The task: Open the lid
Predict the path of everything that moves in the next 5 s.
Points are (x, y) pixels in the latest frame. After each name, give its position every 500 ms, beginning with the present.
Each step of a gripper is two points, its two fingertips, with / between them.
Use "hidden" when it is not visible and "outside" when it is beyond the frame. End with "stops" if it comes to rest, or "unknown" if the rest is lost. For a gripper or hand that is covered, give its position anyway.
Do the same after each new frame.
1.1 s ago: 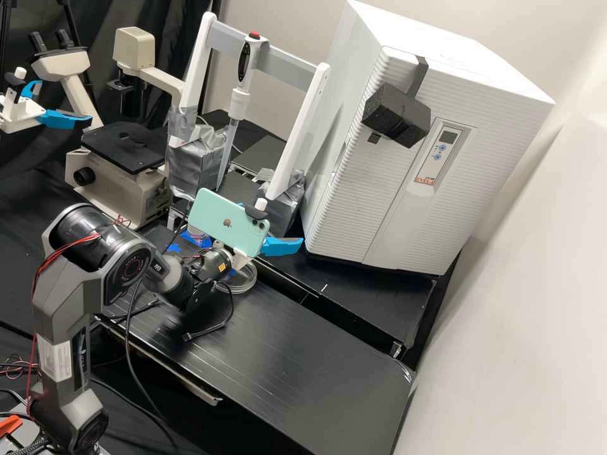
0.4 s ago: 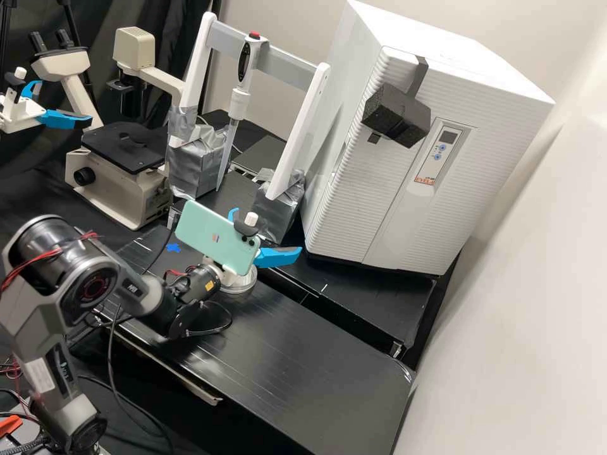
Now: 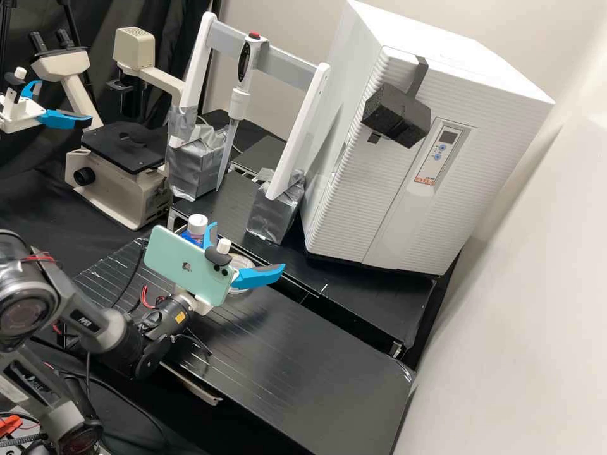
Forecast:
robot's right gripper: (288, 272)/(240, 239) (280, 270)/(230, 240) (273, 273)/(224, 244) (273, 279)/(225, 250) (273, 285)/(225, 256) (269, 280)/(235, 260) (269, 280)/(235, 260) (269, 281)/(235, 260) (263, 275)/(228, 257) (265, 279)/(230, 260) (272, 287)/(223, 259)

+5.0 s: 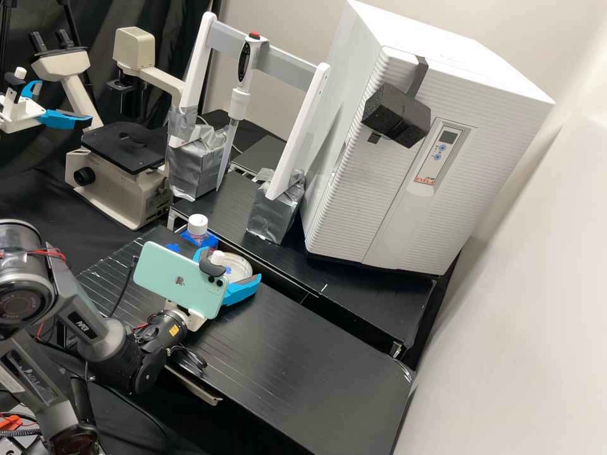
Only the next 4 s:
clear petri dish lid: (229, 269) (229, 270) (229, 270) (234, 265) (242, 258) (273, 279) (293, 300) (292, 305) (291, 307)
robot's right gripper: (272, 287)/(223, 259) (269, 281)/(235, 261) (267, 279)/(233, 259) (267, 280)/(233, 259) (277, 272)/(243, 249) (308, 299)/(278, 268) (329, 326)/(302, 292) (330, 336)/(292, 289) (329, 334)/(291, 286)

